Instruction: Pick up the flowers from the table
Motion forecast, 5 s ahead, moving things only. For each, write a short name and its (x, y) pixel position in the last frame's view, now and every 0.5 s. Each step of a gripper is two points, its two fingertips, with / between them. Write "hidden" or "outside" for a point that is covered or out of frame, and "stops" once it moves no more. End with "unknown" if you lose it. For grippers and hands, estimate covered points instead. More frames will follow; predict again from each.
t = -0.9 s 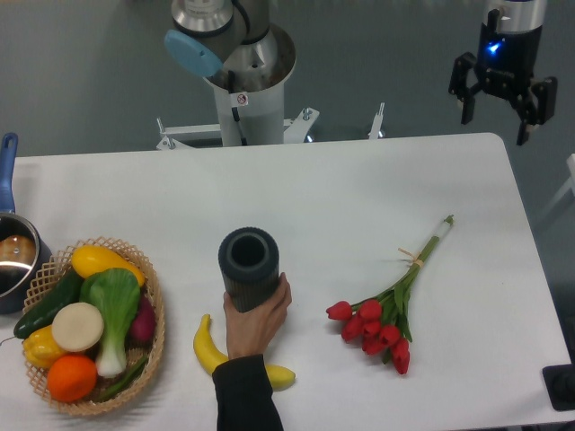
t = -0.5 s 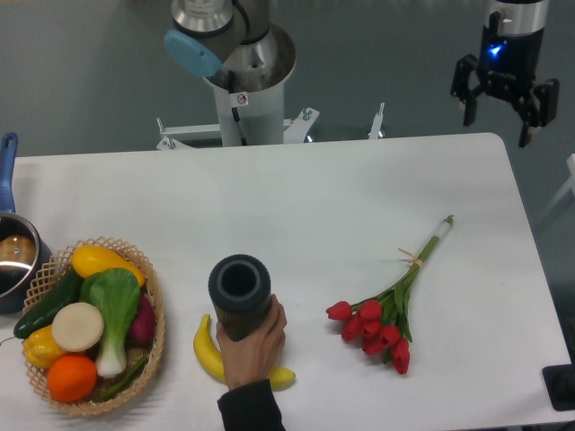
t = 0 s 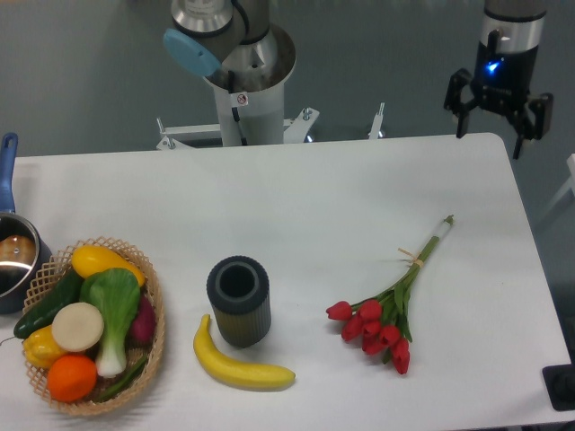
bouquet of red tulips: (389, 309) (389, 309) (389, 309) (389, 309) (389, 309) (390, 309) (394, 310) (398, 312) (407, 302) (416, 293) (421, 287)
gripper: (515, 154)/(463, 135) (491, 200)/(439, 182) (460, 257)/(413, 236) (440, 276)/(397, 253) (434, 287)/(393, 263) (422, 288)/(393, 270) (414, 285)/(401, 277) (419, 281)/(410, 277) (441, 285)/(430, 280) (428, 277)/(415, 272) (437, 270)/(424, 265)

